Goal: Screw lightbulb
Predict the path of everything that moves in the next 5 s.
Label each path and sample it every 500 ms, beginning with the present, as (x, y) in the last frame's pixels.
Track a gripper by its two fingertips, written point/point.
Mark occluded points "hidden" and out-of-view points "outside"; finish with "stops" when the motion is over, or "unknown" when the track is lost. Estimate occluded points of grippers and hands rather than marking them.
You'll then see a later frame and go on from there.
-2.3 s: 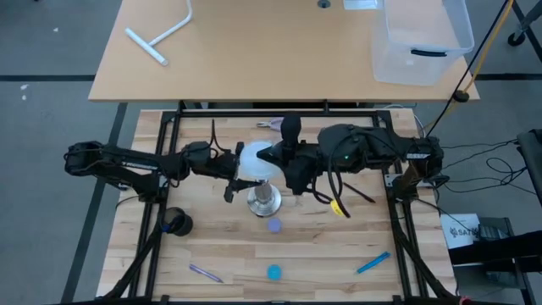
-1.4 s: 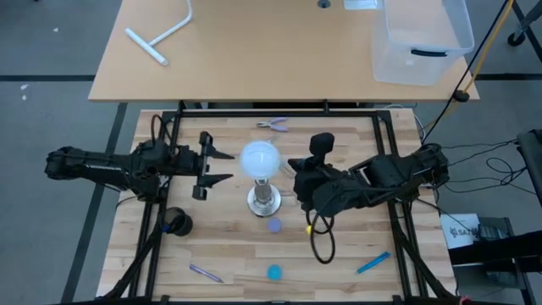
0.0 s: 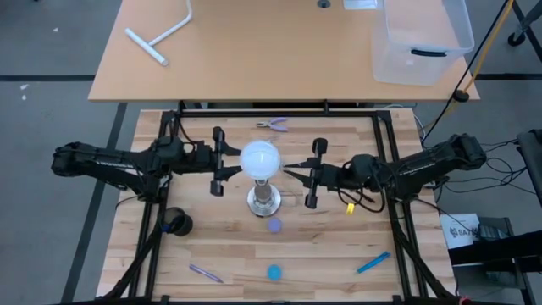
robot's left gripper: (249, 153)/(249, 165) (249, 152)/(249, 164) (249, 150)/(250, 162) (253, 151)/(254, 162) (254, 155)/(254, 166) (254, 161)/(254, 173) (252, 156)/(253, 168) (246, 153)/(248, 164) (248, 143)/(250, 154) stops
robot's right gripper: (284, 169)/(284, 166) (270, 171)/(272, 158) (263, 171)/(265, 157) (263, 169)/(265, 156) (262, 170)/(264, 156) (264, 167)/(267, 154) (265, 163)/(268, 149) (266, 161)/(270, 148) (269, 170)/(273, 156) stops

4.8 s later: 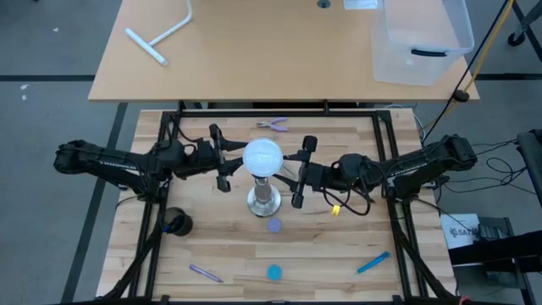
robot's left gripper: (249, 144)/(251, 155) (250, 144)/(252, 155) (250, 145)/(252, 156) (251, 147)/(252, 159) (254, 152)/(255, 163) (255, 162)/(256, 174) (253, 169)/(254, 181) (245, 158)/(249, 169) (244, 143)/(248, 154) (249, 141)/(253, 152) (251, 146)/(254, 158)
robot's right gripper: (270, 171)/(273, 157) (268, 169)/(272, 155) (267, 169)/(270, 155) (266, 163)/(270, 149) (266, 162)/(270, 148) (266, 159)/(271, 145) (266, 160)/(270, 146) (267, 163)/(271, 150) (268, 167)/(272, 153) (267, 165)/(271, 151) (267, 160)/(272, 147)

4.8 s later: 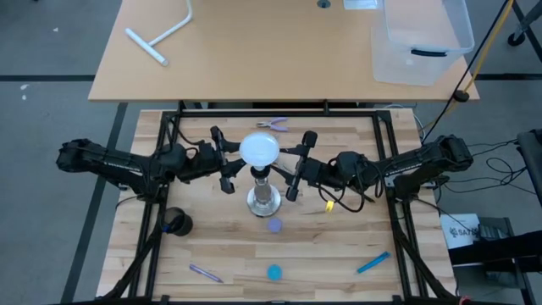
robot's left gripper: (251, 145)/(254, 156) (251, 147)/(254, 158) (251, 148)/(254, 159) (251, 150)/(254, 162) (252, 157)/(253, 169) (251, 161)/(253, 173) (245, 154)/(248, 166) (248, 150)/(250, 162) (250, 152)/(252, 163) (251, 156)/(253, 168) (250, 164)/(251, 176)

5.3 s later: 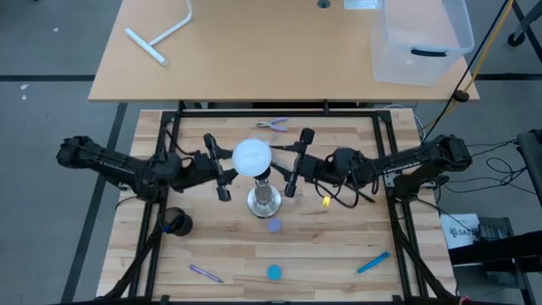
robot's left gripper: (246, 153)/(249, 165) (247, 147)/(251, 158) (248, 147)/(251, 159) (248, 147)/(251, 158) (250, 150)/(252, 162) (251, 157)/(253, 169) (251, 158)/(253, 170) (251, 157)/(252, 169) (250, 155)/(251, 167) (251, 153)/(253, 166) (255, 146)/(257, 159)
robot's right gripper: (265, 159)/(269, 146) (268, 171)/(272, 157) (267, 167)/(272, 153) (262, 174)/(266, 160) (260, 169)/(264, 155) (262, 162)/(267, 149) (262, 168)/(267, 155) (258, 172)/(262, 159) (258, 170)/(261, 156) (256, 165)/(259, 151) (255, 158)/(259, 144)

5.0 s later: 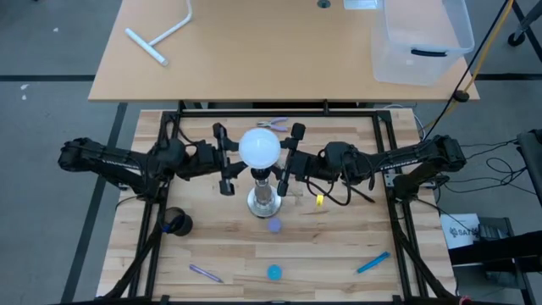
white light bulb: (259, 150) (264, 153) (268, 157) (272, 161) (271, 158) (271, 156) (278, 150) (287, 144) (296, 138) (296, 145) (298, 148)
robot's left gripper: (255, 146)/(257, 159) (256, 149)/(257, 162) (257, 151)/(258, 164) (259, 152)/(260, 165) (257, 156)/(257, 168) (243, 146)/(246, 161) (235, 142)/(240, 156) (232, 140)/(237, 155) (234, 144)/(238, 157) (217, 144)/(222, 157) (215, 148)/(220, 160)
robot's right gripper: (255, 158)/(259, 144) (256, 156)/(259, 144) (254, 159)/(258, 144) (254, 161)/(257, 148) (254, 161)/(257, 149) (255, 156)/(259, 144) (266, 129)/(271, 118) (294, 125)/(297, 116) (300, 149)/(302, 140) (300, 160)/(301, 152) (306, 164)/(307, 157)

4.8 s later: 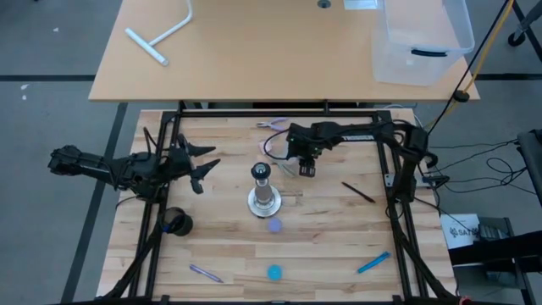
robot's left gripper: (215, 148)/(220, 160) (215, 149)/(220, 161) (216, 149)/(220, 161) (216, 149)/(220, 161) (215, 155)/(216, 157) (217, 163)/(217, 163) (214, 165)/(214, 165) stops
robot's right gripper: (303, 163)/(304, 156) (306, 164)/(307, 157) (304, 167)/(306, 157) (305, 160)/(307, 147) (314, 129)/(315, 128) (333, 160)/(333, 160) (335, 159)/(335, 159) (338, 152)/(338, 152) stops

